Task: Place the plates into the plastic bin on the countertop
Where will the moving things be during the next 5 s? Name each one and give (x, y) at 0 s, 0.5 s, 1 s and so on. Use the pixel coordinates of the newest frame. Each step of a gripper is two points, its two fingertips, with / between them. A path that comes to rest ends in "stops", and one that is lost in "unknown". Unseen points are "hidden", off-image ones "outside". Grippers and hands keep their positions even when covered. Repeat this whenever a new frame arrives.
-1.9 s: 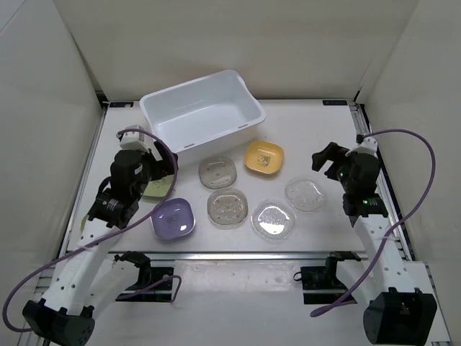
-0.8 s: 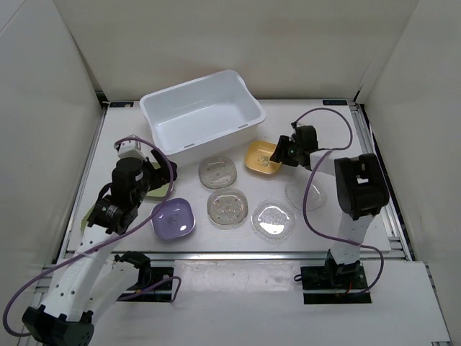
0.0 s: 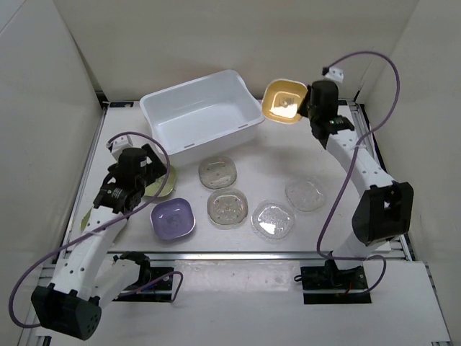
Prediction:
yellow square plate: (285, 101) (214, 113) (209, 120) stops
green square plate: (158, 180) (158, 180) (158, 180) (158, 180) (157, 181) (142, 168) (161, 126) (200, 102) (210, 113) (212, 119) (212, 120)
robot's left gripper: (138, 176)/(160, 164) (133, 186)/(153, 172) (138, 198)/(157, 184) (141, 202)/(156, 186) (145, 205)/(152, 195) (139, 194)/(139, 194) (113, 116)/(113, 116) (183, 108)/(183, 108) (194, 118)/(194, 118) (190, 124)/(207, 119) (181, 119)/(201, 113)
robot's right gripper: (304, 103)/(304, 103) (230, 105)/(230, 105) (223, 115)/(223, 115) (212, 109)/(232, 106) (251, 69)/(276, 66) (275, 106)/(301, 105) (284, 111)/(311, 112) (311, 114)/(335, 122) (318, 129)/(340, 139) (325, 143)/(347, 155) (321, 167)/(343, 178)

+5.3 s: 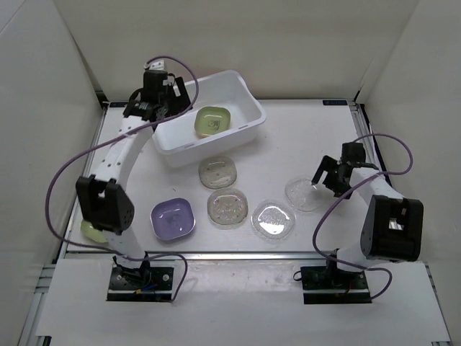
clear plastic plate: (305, 194) (305, 188) (279, 140) (222, 109) (192, 117) (211, 110) (213, 114) (211, 120) stops
robot's left gripper: (166, 111)/(188, 104) (139, 156)/(160, 144) (130, 159)/(152, 147) (126, 172)/(146, 158) (125, 181)/(145, 166) (122, 184)/(141, 168) (113, 150)/(131, 133) (107, 151)/(124, 133) (115, 205)/(130, 184) (143, 228)/(158, 210) (146, 234)/(157, 218)
robot's right gripper: (313, 184)/(334, 194) (319, 193)/(319, 193) (325, 142)/(325, 142) (232, 94)/(232, 94) (205, 115)/(205, 115) (223, 108)/(223, 108) (226, 113)/(227, 113) (231, 113)/(237, 114) (223, 97)/(241, 93) (234, 134)/(251, 128) (236, 133)/(254, 127)

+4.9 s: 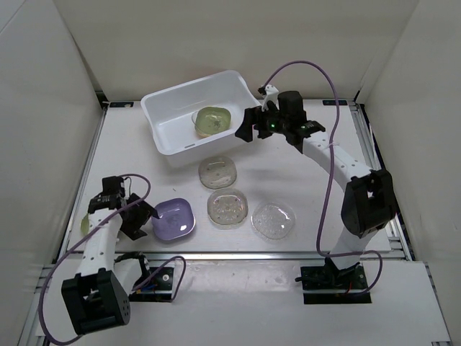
purple square plate: (173, 218) (178, 216) (166, 164) (168, 117) (190, 109) (208, 112) (216, 114) stops
robot's left gripper: (146, 233)/(158, 217) (159, 231)/(166, 225) (147, 187)/(147, 187) (151, 110)/(151, 110) (176, 119)/(176, 119) (194, 115)/(194, 115) (195, 121)/(208, 116) (180, 112)/(199, 106) (149, 142)/(171, 132) (137, 164)/(158, 150) (132, 174)/(153, 159)
robot's right gripper: (236, 133)/(253, 127) (241, 130)/(259, 125) (251, 125)/(269, 120) (259, 111)/(277, 107) (263, 102)/(282, 100) (266, 105)/(286, 105) (271, 105)/(290, 106) (263, 135)/(282, 133) (234, 167)/(250, 163) (230, 169)/(241, 168) (230, 173)/(230, 173)

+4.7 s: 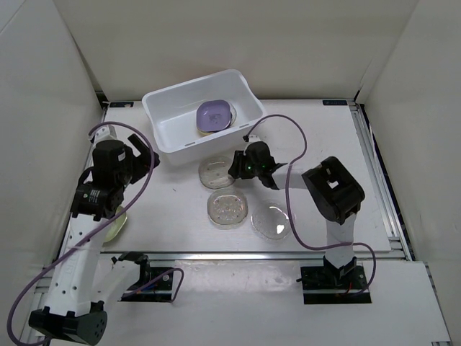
smoky translucent plate: (218, 172) (221, 176) (224, 180) (224, 141) (222, 101) (219, 103) (217, 109) (215, 113) stops
green square plate: (104, 221) (104, 221) (104, 221) (104, 221) (104, 221) (104, 221) (104, 221) (104, 221) (104, 221) (103, 219) (101, 211)
robot's left gripper: (136, 169)/(157, 154) (130, 178)/(151, 163) (134, 176)/(155, 161) (135, 164)/(155, 149) (118, 156)/(135, 139) (105, 166)/(121, 147) (95, 205)/(106, 182) (96, 244)/(105, 220) (101, 250)/(103, 228) (107, 252)/(108, 237) (99, 226)/(99, 226)
robot's right gripper: (229, 172)/(237, 171) (230, 171)/(230, 171) (236, 169)/(236, 169) (248, 128)/(248, 128) (239, 102)/(239, 102) (233, 98)/(234, 98) (225, 100)/(234, 100) (220, 104)/(236, 100) (234, 102)/(250, 97) (237, 101)/(254, 96) (241, 103)/(258, 97)

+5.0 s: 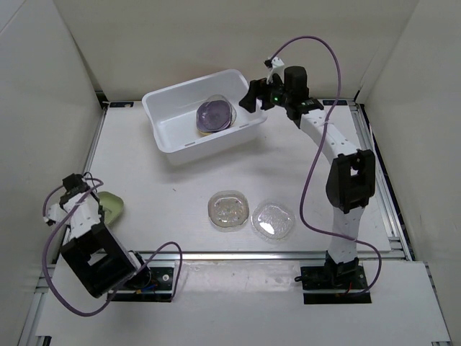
smoky translucent plate: (215, 113) (215, 113) (210, 116) stops
green square plate: (101, 211) (139, 92) (185, 95) (215, 98) (211, 99) (205, 108) (205, 113) stops
smoky translucent plate: (228, 210) (228, 210) (228, 210) (228, 210) (228, 210) (228, 210) (228, 210) (228, 210) (228, 210) (222, 216) (213, 195)
robot's left gripper: (99, 228)/(99, 228) (120, 114)/(120, 114) (201, 100)/(201, 100) (200, 107)/(200, 107) (194, 110)/(194, 110) (184, 120)/(184, 120) (187, 119)/(197, 112) (183, 117)/(200, 107) (152, 132)/(173, 121) (133, 161)/(154, 147) (124, 168)/(145, 152)
robot's right gripper: (240, 103)/(257, 97) (261, 105)/(280, 101) (277, 119)/(297, 119) (284, 121)/(306, 123) (283, 125)/(303, 127) (280, 127)/(301, 129) (280, 124)/(301, 126) (269, 150)/(289, 147) (235, 192)/(250, 183) (231, 202)/(239, 196) (232, 193)/(232, 193)

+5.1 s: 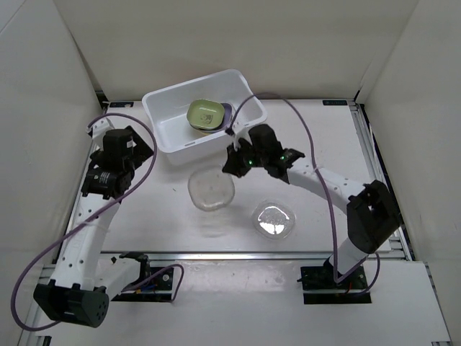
smoky translucent plate: (211, 189) (203, 119) (203, 112) stops
clear plastic plate: (273, 220) (273, 220) (273, 220) (273, 220) (273, 220) (273, 220) (273, 220) (273, 220) (260, 184) (238, 134) (209, 105)
robot's left gripper: (122, 163)/(144, 147) (117, 155)/(136, 139) (117, 151)/(136, 136) (120, 152)/(139, 137) (124, 150)/(143, 136) (143, 151)/(163, 140) (193, 171)/(214, 168) (191, 178)/(214, 175) (164, 166)/(187, 159) (123, 146)/(145, 133) (110, 147)/(130, 133)
robot's right gripper: (223, 170)/(223, 170) (215, 101)/(215, 101) (219, 109)/(219, 109) (221, 106)/(222, 106) (213, 105)/(225, 103) (248, 122)/(268, 116) (285, 203)/(307, 208) (283, 212)/(298, 217) (284, 202)/(284, 202) (255, 117)/(255, 117) (227, 101)/(227, 101)

